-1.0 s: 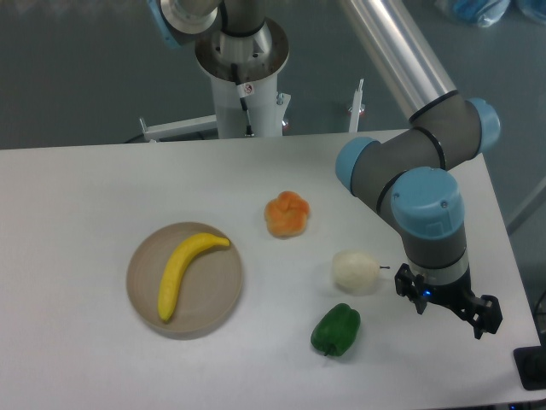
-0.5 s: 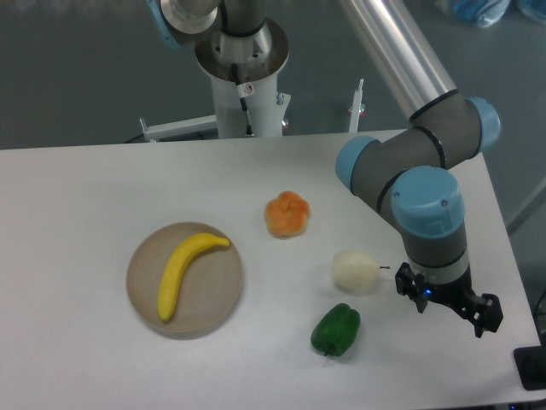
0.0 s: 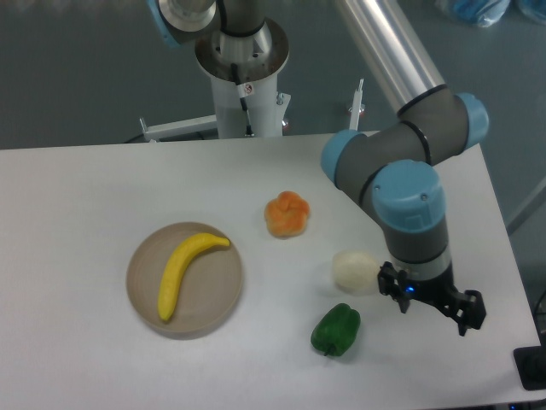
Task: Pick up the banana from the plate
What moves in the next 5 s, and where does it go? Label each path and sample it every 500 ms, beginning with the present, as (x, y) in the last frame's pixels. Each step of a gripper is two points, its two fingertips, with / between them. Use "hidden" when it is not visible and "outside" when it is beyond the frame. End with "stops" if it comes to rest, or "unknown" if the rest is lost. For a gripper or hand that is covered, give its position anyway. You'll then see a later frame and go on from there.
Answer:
yellow banana: (183, 267) (183, 267) (183, 267) (183, 267) (183, 267) (183, 267) (183, 267) (180, 267) (182, 265) (213, 260) (277, 255)
gripper: (461, 333)/(407, 312) (418, 292)/(366, 276) (325, 265)/(274, 252) (247, 266)/(201, 253) (207, 265)/(163, 251) (193, 268)/(152, 253) (188, 268)/(148, 252) (177, 266)/(162, 260) (173, 264)/(172, 264) (199, 260)/(198, 259) (288, 250)/(285, 249)

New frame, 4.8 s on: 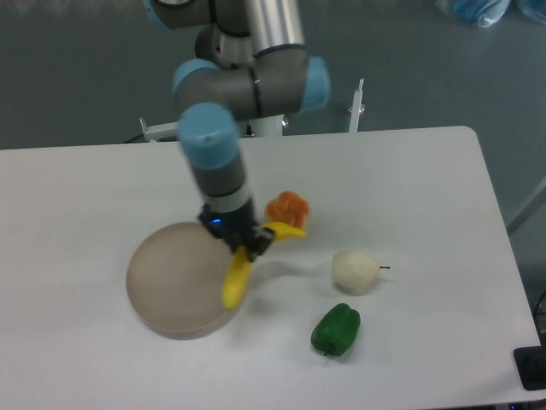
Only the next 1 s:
yellow banana: (253, 255) (307, 254) (361, 253)
gripper: (253, 254)/(249, 253) (330, 246)/(326, 245) (373, 249)/(370, 248)

